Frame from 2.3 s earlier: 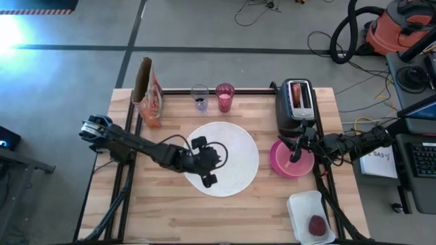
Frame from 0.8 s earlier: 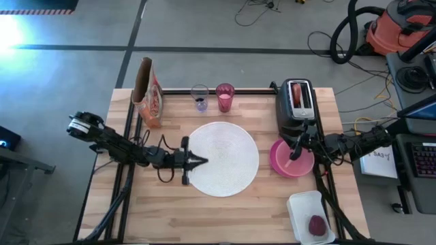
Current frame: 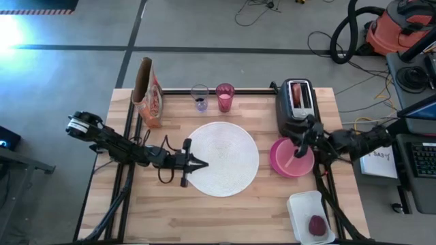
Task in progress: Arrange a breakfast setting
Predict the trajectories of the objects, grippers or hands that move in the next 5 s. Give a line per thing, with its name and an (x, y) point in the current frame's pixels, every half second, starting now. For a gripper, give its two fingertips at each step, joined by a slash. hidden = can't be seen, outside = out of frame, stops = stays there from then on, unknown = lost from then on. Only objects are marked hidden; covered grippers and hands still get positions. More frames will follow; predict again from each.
translucent peach bowl: (295, 159) (295, 159) (295, 159) (295, 159) (295, 159) (295, 159) (293, 155) (278, 149) (254, 148) (247, 152) (244, 154)
robot's left gripper: (209, 165)/(209, 165) (207, 165)/(207, 165) (208, 166)/(208, 166) (204, 167)/(204, 167) (201, 171)/(201, 171) (196, 172)/(196, 172) (196, 171)/(196, 172) (197, 171)/(197, 171) (195, 176)/(195, 176) stops
robot's right gripper: (283, 129)/(285, 124) (282, 133)/(285, 129) (285, 141)/(289, 139) (278, 156)/(285, 154) (272, 162)/(279, 160) (274, 169)/(280, 167) (279, 171)/(279, 171) (264, 166)/(265, 166) (251, 167)/(251, 167) (248, 171)/(248, 171) (246, 173)/(246, 171)

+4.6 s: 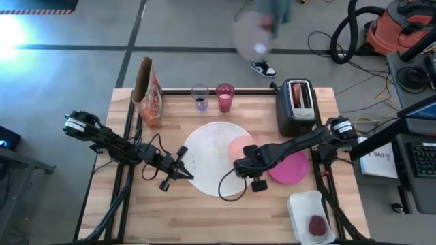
magenta plate: (288, 165) (288, 165) (288, 165) (288, 165) (288, 164) (288, 163) (291, 159) (290, 156) (279, 154) (260, 163) (252, 177)
robot's left gripper: (194, 179)/(194, 179) (194, 179)/(194, 179) (194, 178)/(194, 178) (195, 177)/(194, 177) (194, 178)/(194, 178) (194, 177)/(194, 178) (195, 177)/(195, 177) (196, 176)/(196, 176) (198, 176)/(198, 176) (206, 181)/(205, 184) (214, 180)/(211, 185)
robot's right gripper: (247, 172)/(247, 172) (246, 173)/(245, 170) (264, 170)/(267, 165) (269, 176)/(274, 170) (267, 179)/(271, 173) (267, 178)/(271, 174) (275, 175)/(275, 175) (277, 173)/(277, 173) (273, 171)/(273, 171) (260, 182)/(260, 182) (265, 191)/(265, 191)

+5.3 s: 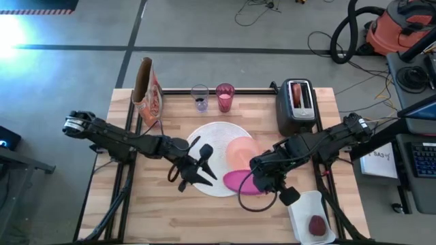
magenta plate: (248, 182) (237, 181) (230, 181) (230, 182) (228, 173) (210, 152) (205, 152) (204, 154) stops
robot's left gripper: (217, 180)/(213, 185) (217, 182)/(213, 186) (212, 186)/(211, 187) (209, 188)/(209, 188) (210, 181)/(209, 182) (195, 158)/(195, 158) (194, 161)/(193, 162) (193, 168)/(192, 169) (193, 167)/(191, 172) (196, 165)/(194, 170) (187, 164)/(186, 169)
robot's right gripper: (265, 193)/(264, 193) (258, 191)/(258, 191) (252, 188)/(252, 188) (249, 189)/(247, 187) (256, 179)/(253, 173) (254, 169)/(253, 163) (259, 167)/(258, 162) (259, 167)/(259, 162) (262, 167)/(262, 161) (268, 159)/(267, 152) (270, 147)/(270, 141)

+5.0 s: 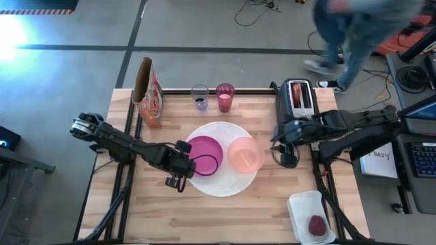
robot's left gripper: (187, 164)/(186, 169) (187, 164)/(185, 169) (186, 163)/(185, 169) (186, 163)/(185, 168) (187, 164)/(186, 169) (196, 156)/(195, 161) (206, 135)/(204, 140) (220, 109)/(219, 115) (218, 99)/(217, 107) (220, 94)/(218, 101) (220, 97)/(218, 102)

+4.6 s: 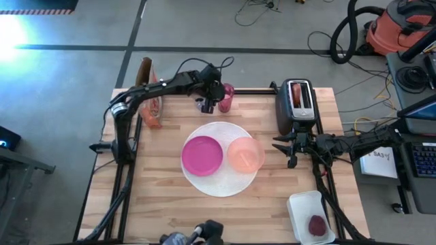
dark pink cup: (225, 97) (222, 96) (221, 101) (222, 110) (222, 119) (227, 125) (231, 126) stops
robot's left gripper: (220, 93)/(219, 101) (220, 98)/(218, 101) (219, 103)/(219, 103) (214, 114)/(214, 114) (215, 124)/(215, 124) (222, 128)/(222, 128) (226, 130)/(226, 130) (225, 131)/(225, 131) (226, 131)/(225, 131) stops

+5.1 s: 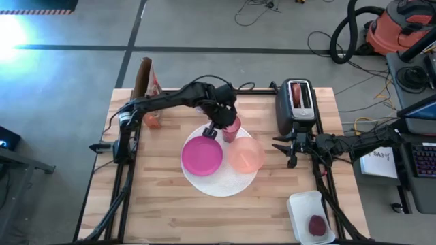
robot's left gripper: (227, 128)/(226, 129) (215, 126)/(215, 127) (203, 130)/(203, 132) (200, 142)/(200, 144) (201, 149)/(201, 150) (204, 150)/(203, 151) (209, 153)/(209, 155) (208, 151)/(207, 154) (194, 149)/(194, 152) (193, 147)/(193, 150) (188, 136)/(189, 139)

